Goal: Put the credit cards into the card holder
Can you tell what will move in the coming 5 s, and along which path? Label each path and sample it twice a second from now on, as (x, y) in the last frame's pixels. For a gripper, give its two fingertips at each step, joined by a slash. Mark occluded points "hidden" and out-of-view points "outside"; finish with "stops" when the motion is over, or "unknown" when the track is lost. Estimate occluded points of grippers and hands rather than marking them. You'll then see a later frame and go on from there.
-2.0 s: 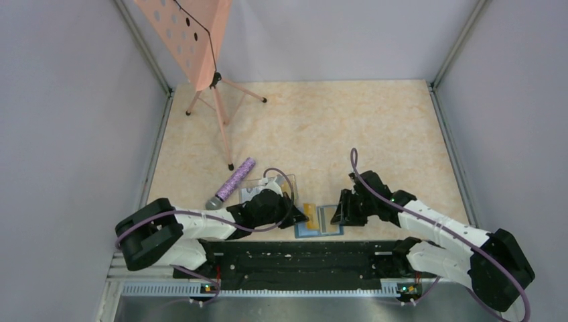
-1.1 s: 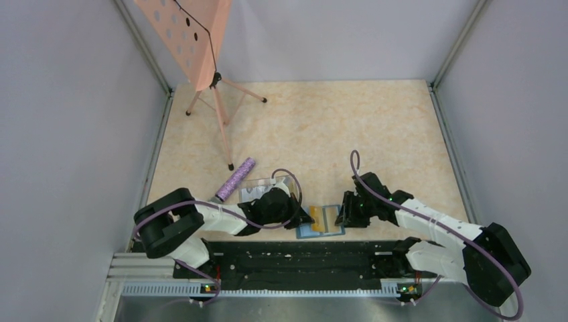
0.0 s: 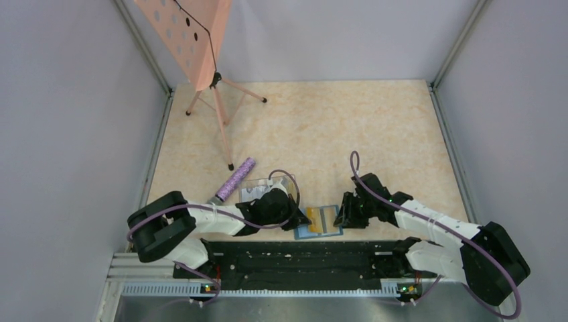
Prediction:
gold credit card: (314, 220) (318, 221) (319, 221) (320, 221) (322, 221) (326, 221) stops
clear plastic tray: (267, 192) (267, 192) (267, 192) (267, 191) (267, 191) (267, 191) (267, 191) (268, 191) (268, 192) (270, 192) (285, 192)
silver credit card: (256, 193) (256, 193) (256, 193) (256, 193) hidden hidden hidden (261, 193) (260, 193) (261, 193) (274, 193)
gold credit card: hidden hidden (282, 189) (282, 189) (282, 189) hidden hidden (282, 189) (282, 189) (284, 189) (299, 190)
robot's left gripper: (310, 222)/(310, 222) (315, 223)/(315, 223) (317, 223)/(317, 223) (312, 223)/(318, 223) (314, 222)/(324, 222) (322, 223)/(329, 223) (307, 214)/(319, 215) (271, 202)/(281, 200) (238, 198)/(248, 195) (234, 203)/(241, 202) (255, 201)/(258, 200)
robot's right gripper: (335, 224)/(342, 225) (335, 224)/(342, 225) (335, 224)/(342, 225) (335, 224)/(342, 226) (335, 224)/(342, 226) (335, 224)/(342, 226) (334, 218)/(344, 220) (320, 201)/(332, 202) (290, 188)/(299, 188) (281, 188)/(289, 188) (280, 192)/(288, 192)

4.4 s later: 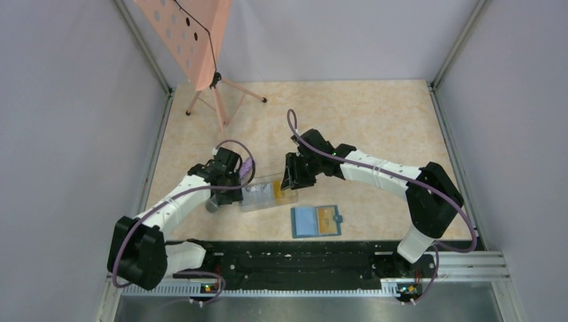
clear plastic tray: (268, 192) (283, 192) (297, 192) stops
silver credit card: (259, 193) (272, 193) (285, 192) (283, 192) (281, 193) stops
gold credit card: (282, 189) (297, 189) (312, 190) stops
robot's left gripper: (231, 202)/(240, 201) (253, 201)/(255, 201) (266, 201)/(274, 200) (269, 199)/(270, 199) (266, 200)/(267, 200) stops
robot's right gripper: (282, 188)/(290, 188) (279, 191)/(288, 191) (284, 193)/(293, 193) (275, 196)/(285, 195) (278, 197)/(280, 197) (280, 197)/(280, 197) (272, 196)/(272, 196) (273, 197)/(277, 197) (280, 198)/(293, 197) (274, 200)/(284, 200) (278, 201)/(278, 201)

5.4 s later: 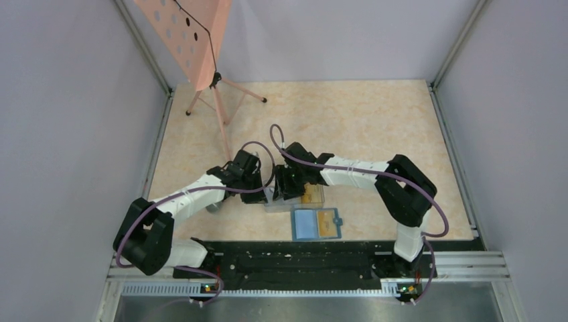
robot's right gripper: (274, 199)/(283, 199) (285, 197)/(295, 197) (286, 198)/(296, 198) (281, 200)/(290, 200) (290, 198)/(299, 198) (287, 199)/(296, 199) (281, 199)/(289, 200) (277, 201)/(284, 202) (281, 198)/(289, 199) (279, 200)/(280, 200) (280, 200)/(280, 200)

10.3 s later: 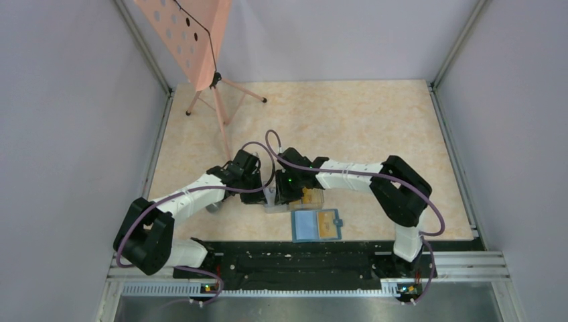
robot's right gripper: (276, 203)/(281, 203) (280, 203)/(280, 203) (279, 203)/(279, 203) (264, 198)/(267, 198) (272, 199)/(283, 200) (277, 201)/(287, 200) (280, 201)/(281, 201) (280, 201)/(280, 201) (276, 198)/(276, 198) (272, 199)/(278, 199) (276, 202)/(291, 201)

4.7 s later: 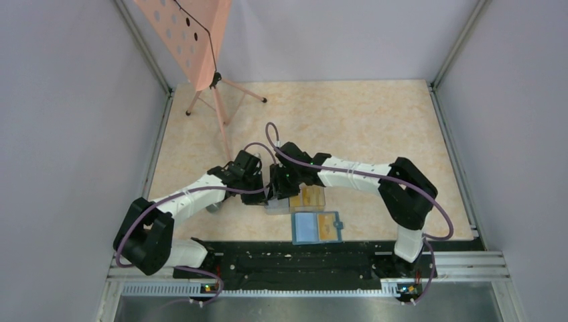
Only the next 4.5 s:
robot's left gripper: (266, 203)/(267, 203) (264, 201)/(269, 200) (270, 189)/(274, 189) (271, 198)/(274, 198) (276, 201)/(278, 201) (278, 201)/(278, 201) (278, 201)/(278, 201) (276, 201)/(276, 201) (276, 201)/(276, 201) (267, 192)/(270, 192)
robot's right gripper: (269, 199)/(277, 198) (277, 202)/(292, 201) (286, 203)/(290, 203) (287, 204)/(289, 203) (285, 202)/(293, 202) (289, 203)/(292, 203) (290, 202)/(291, 202) (286, 201)/(286, 201) (279, 200)/(281, 200) (273, 199)/(275, 199)

